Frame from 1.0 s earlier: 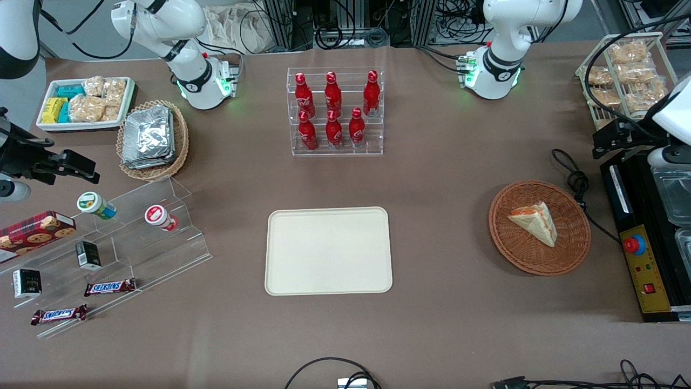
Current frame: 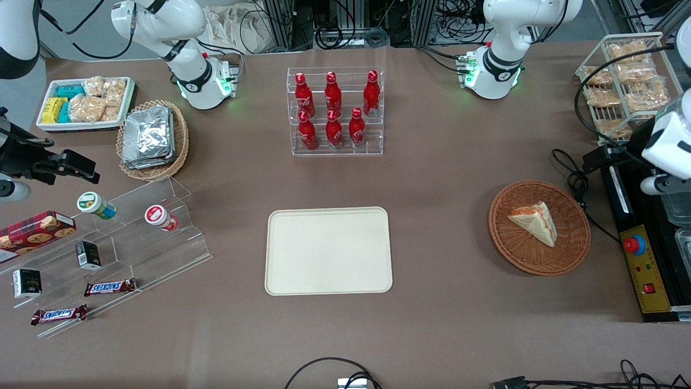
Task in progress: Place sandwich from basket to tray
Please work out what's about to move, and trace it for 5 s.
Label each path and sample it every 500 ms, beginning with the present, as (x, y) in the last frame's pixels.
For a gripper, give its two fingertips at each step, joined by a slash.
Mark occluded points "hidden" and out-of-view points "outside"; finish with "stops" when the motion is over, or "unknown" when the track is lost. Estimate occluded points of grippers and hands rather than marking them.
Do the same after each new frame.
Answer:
triangular sandwich: (536, 223) (536, 223) (536, 223) (536, 223) (536, 223) (536, 223) (536, 223) (536, 224) (533, 221) (514, 226) (493, 232)
gripper: (586, 171)/(629, 165) (576, 194)/(610, 180) (558, 208)/(585, 190) (546, 218)/(566, 197) (538, 230)/(554, 208) (530, 233)/(545, 212) (527, 231)/(540, 214) (530, 224)/(536, 218) (528, 217)/(536, 213) (515, 221)/(526, 219) (486, 221)/(498, 222)

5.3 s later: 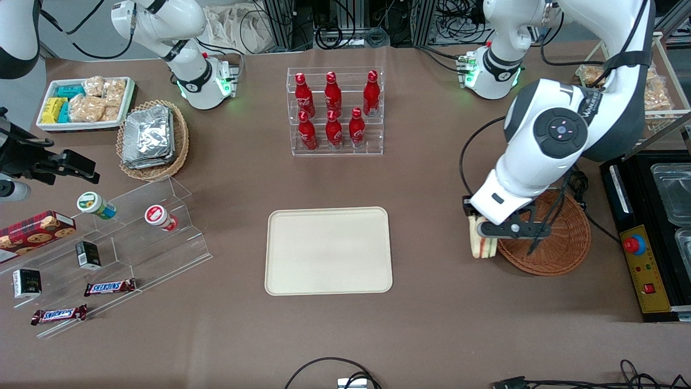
triangular sandwich: (483, 236) (442, 243) (397, 249) (368, 251) (365, 246) stops
gripper: (476, 218)/(489, 218) (434, 226)/(447, 226) (387, 236)/(399, 236) (363, 240)/(373, 241) (362, 239)/(372, 240) (359, 238)/(372, 239) (347, 243)/(376, 242) (359, 251)/(391, 247) (411, 252)/(448, 242) (483, 251)/(523, 238) (536, 236)/(579, 224)

